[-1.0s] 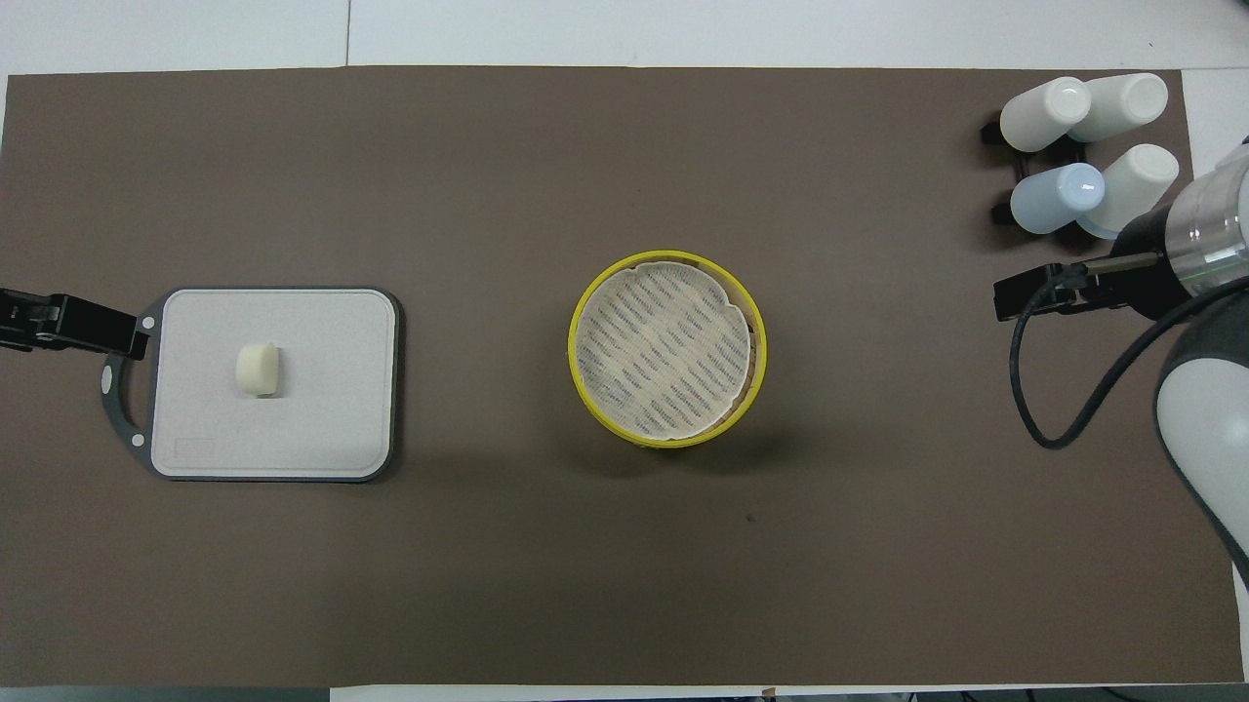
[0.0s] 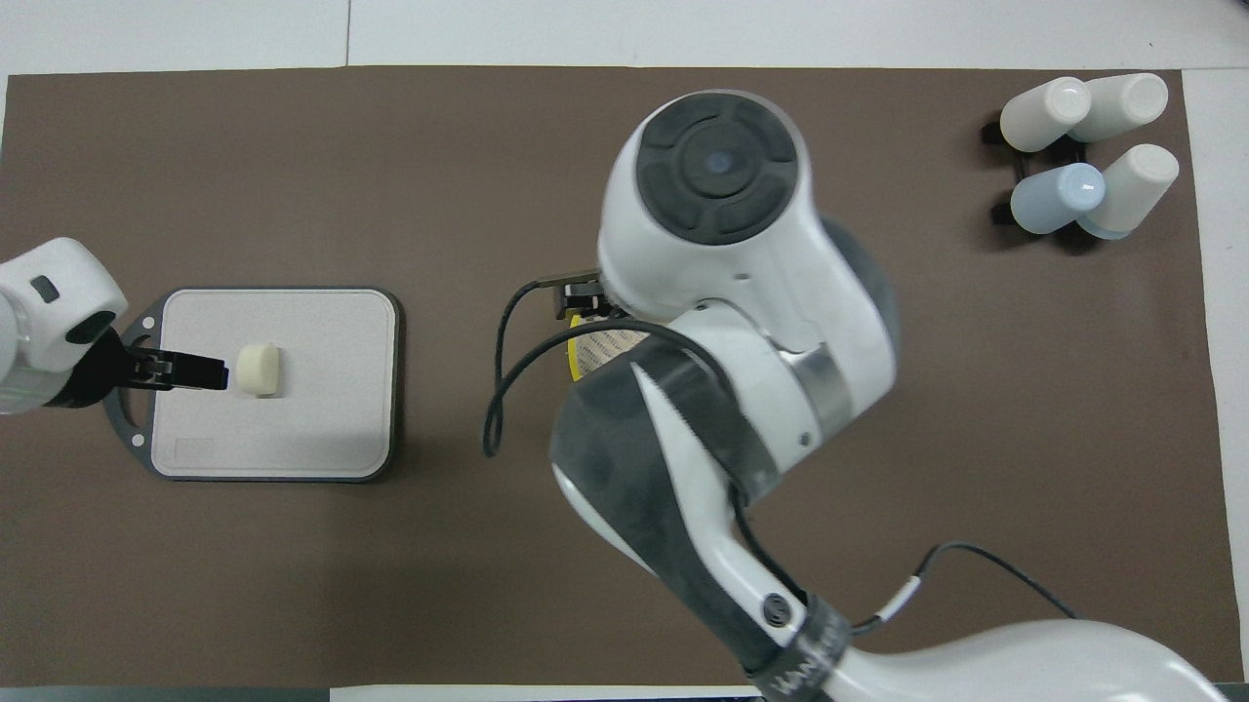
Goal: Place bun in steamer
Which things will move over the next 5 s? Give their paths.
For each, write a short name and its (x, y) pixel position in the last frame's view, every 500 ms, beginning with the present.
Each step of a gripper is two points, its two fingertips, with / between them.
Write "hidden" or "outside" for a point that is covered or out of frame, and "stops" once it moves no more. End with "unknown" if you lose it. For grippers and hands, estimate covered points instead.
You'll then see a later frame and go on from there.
small white bun: (258, 369) (258, 369) (258, 369) (255, 367) (294, 341) (390, 291) hidden hidden (644, 339) hidden hidden
yellow-rimmed woven steamer lid: (667, 349) (667, 349) (667, 349) (705, 328) (857, 268) (1019, 231) (1018, 230) (1020, 232) (955, 236) (739, 305) (680, 336)
robot's left gripper: (218, 377)/(131, 373) (285, 385)/(213, 381) (276, 371)/(207, 366) (277, 368)/(230, 365) (265, 348)/(237, 347) (514, 271)/(485, 282) (667, 344)/(642, 352) (673, 328)/(618, 349) (539, 296)/(458, 326) (198, 314)/(94, 325) (120, 339)/(13, 342)
robot's right gripper: (683, 299)/(591, 308) (599, 344)/(521, 351) (594, 367)/(543, 373) (582, 365)/(574, 366) (730, 293)/(721, 295) (954, 265)/(946, 269) (937, 276)/(929, 279) (938, 277)/(931, 281) (930, 274)/(923, 278) (619, 333)/(611, 335) (586, 351)/(578, 352)

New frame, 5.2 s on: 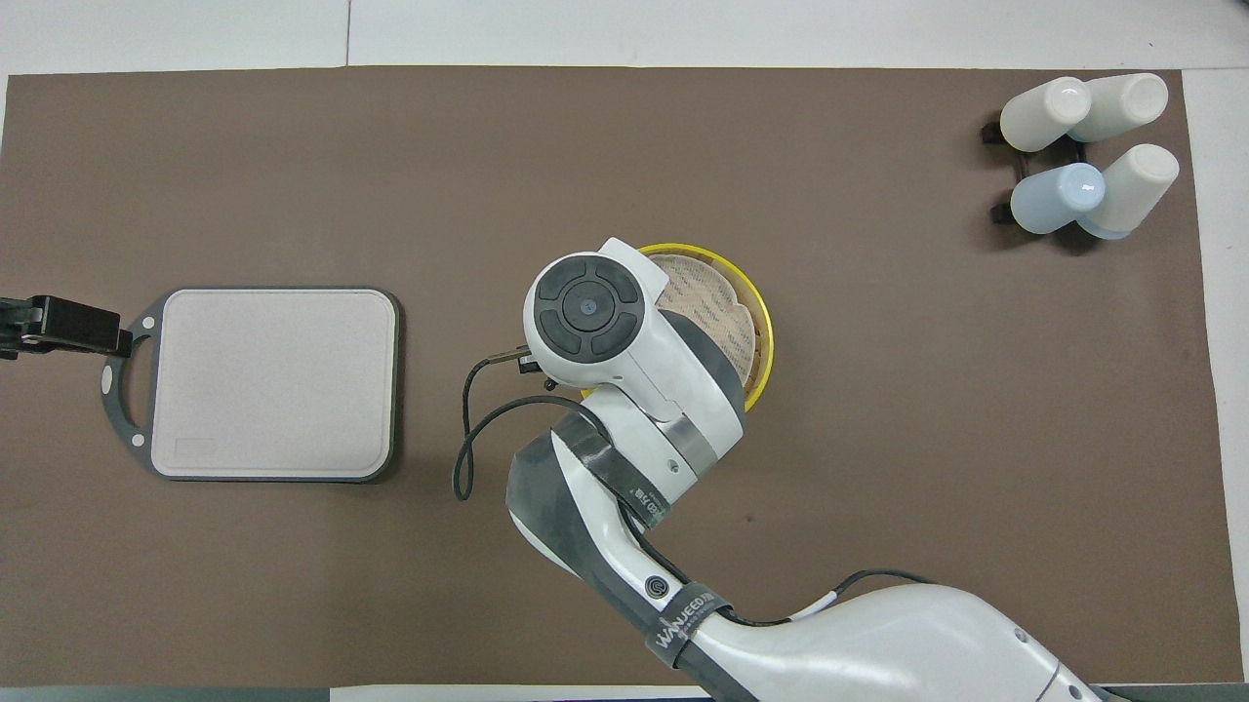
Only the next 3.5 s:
robot's left gripper: (117, 343)/(9, 345) (114, 346)/(4, 347) (107, 330)/outside (96, 331)/outside (98, 330)/outside stops
robot's right gripper: (583, 355)/(576, 357) (577, 365)/(570, 366) (589, 366)/(541, 375) (790, 274)/(701, 270) (999, 320)/(893, 322) (1097, 321)/(993, 326) (1095, 310)/(991, 315) (1096, 309)/(994, 313)

